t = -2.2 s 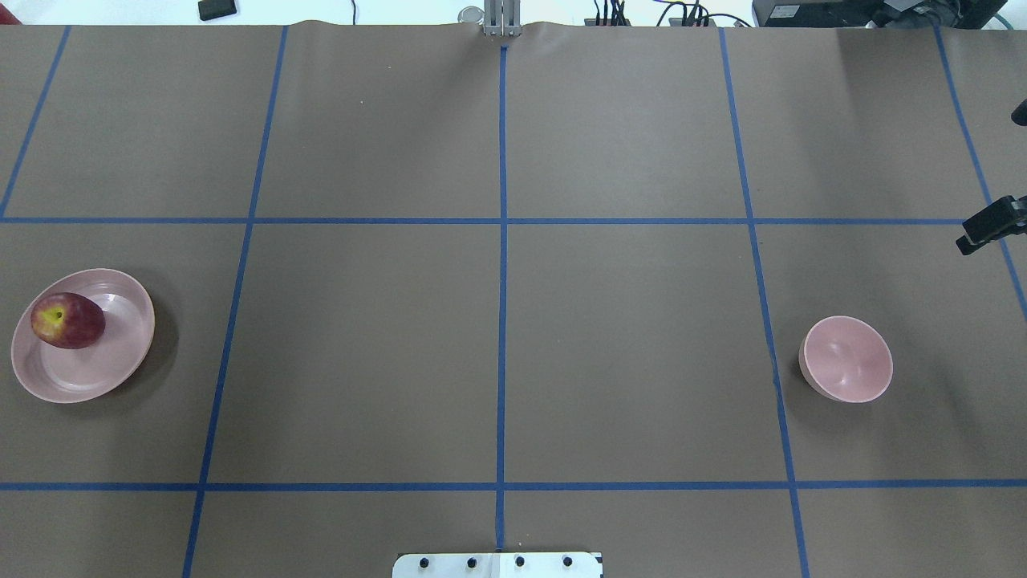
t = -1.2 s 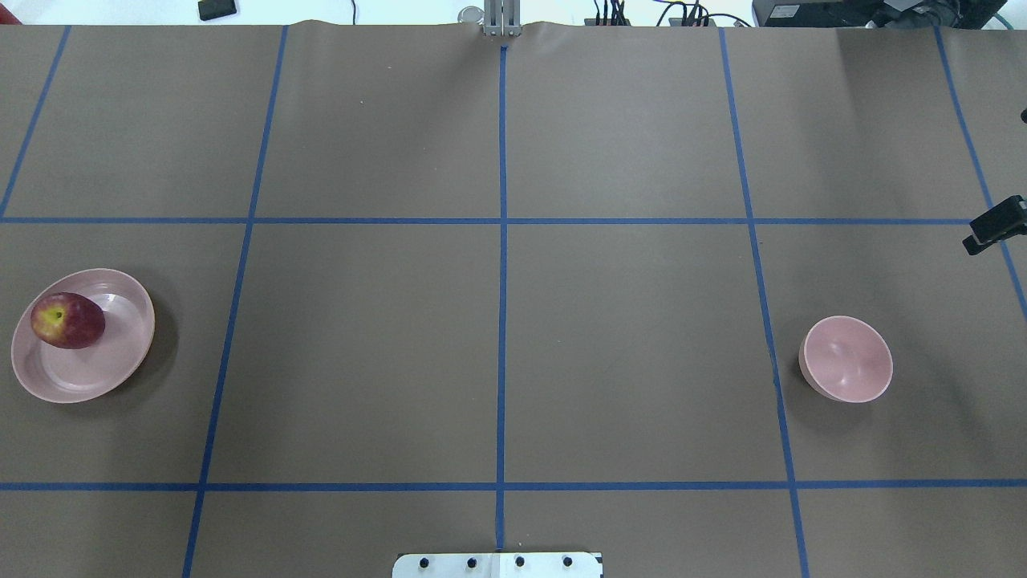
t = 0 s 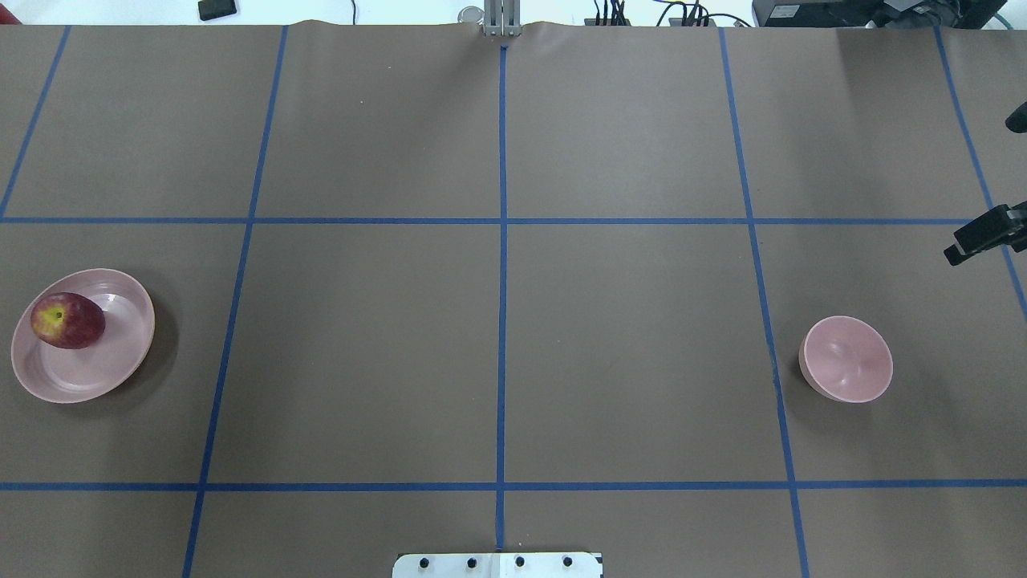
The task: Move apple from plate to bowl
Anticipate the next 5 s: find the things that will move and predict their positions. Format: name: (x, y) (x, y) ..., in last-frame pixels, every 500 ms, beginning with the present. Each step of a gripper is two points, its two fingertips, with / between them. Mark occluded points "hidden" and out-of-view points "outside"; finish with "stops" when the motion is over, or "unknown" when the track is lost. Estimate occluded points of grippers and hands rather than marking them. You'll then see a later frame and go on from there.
pink bowl: (846, 360) (846, 360) (846, 360) (842, 357) (835, 351) (798, 312) (656, 243) (510, 182) (496, 199) (499, 204) (502, 208)
robot's left gripper: outside outside outside outside outside outside outside outside outside outside outside/(15, 294)
robot's right gripper: (946, 266)/(1004, 253) (907, 309)/(961, 292) (868, 340)/(918, 328) (861, 355)/(902, 345) (873, 355)/(875, 354) (808, 295)/(811, 295) (663, 203)/(666, 204) (541, 205)/(543, 206) (530, 221)/(532, 223) (524, 212)/(547, 225) (658, 172)/(711, 202)

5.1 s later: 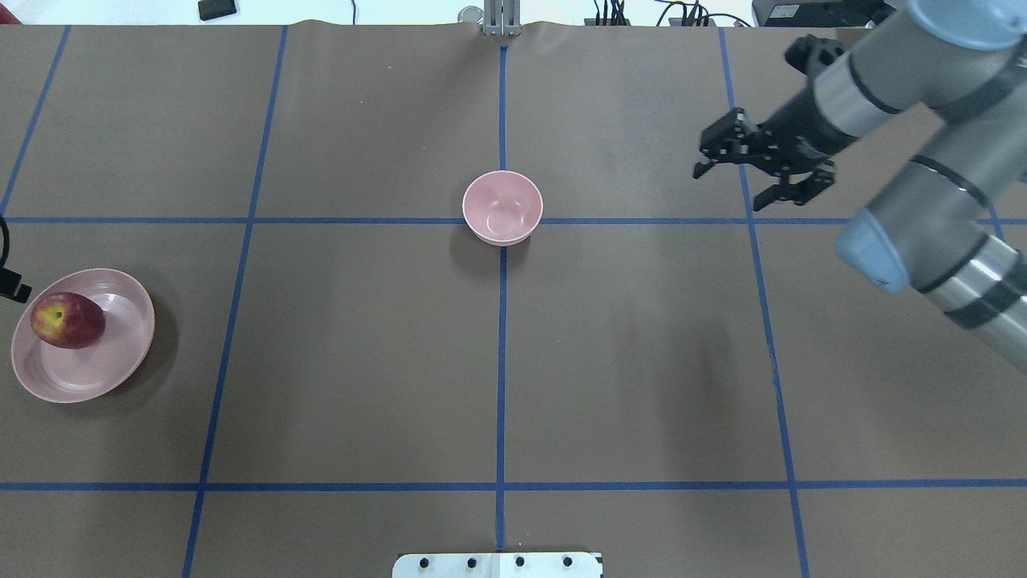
red apple: (67, 320) (67, 320) (67, 320) (71, 322) (90, 319) (217, 277) (388, 230) (480, 205) (515, 198) (508, 202) (502, 206)
robot's left gripper: outside/(27, 297) (33, 302)/(90, 309) (36, 311)/(95, 319) (42, 317)/(98, 324) (67, 324)/(115, 330) (207, 264)/(258, 260) (377, 221)/(434, 213) (490, 192)/(541, 181) (488, 198)/(538, 190) (482, 201)/(531, 194) (478, 204)/(527, 197)
robot's right gripper: (697, 178)/(751, 206) (820, 216)/(875, 232) (824, 221)/(879, 236) (824, 225)/(880, 241) (824, 225)/(880, 240) (852, 213)/(908, 226) (877, 217)/(932, 229) (884, 221)/(940, 232) stops

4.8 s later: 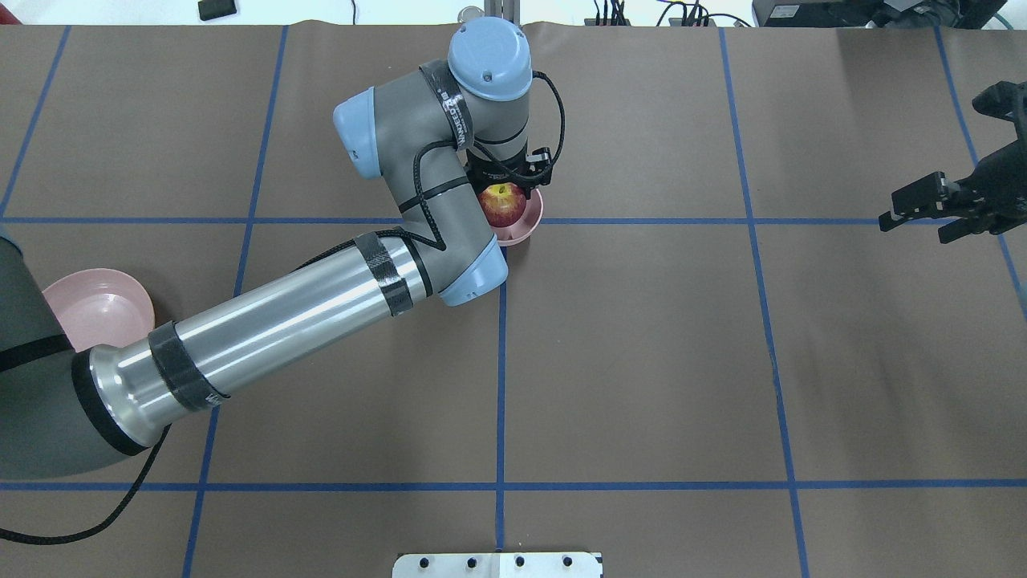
robot's left gripper: (478, 202)/(526, 195) (478, 205)/(531, 198) (467, 201)/(525, 192) (270, 212)/(338, 218) outside/(64, 229) outside outside outside stops
robot's right gripper: (882, 226)/(938, 236) (882, 226)/(938, 237) (884, 224)/(939, 235) (912, 215)/(968, 224) (968, 198)/(1025, 200) (973, 196)/outside (977, 207)/outside (986, 216)/outside stops

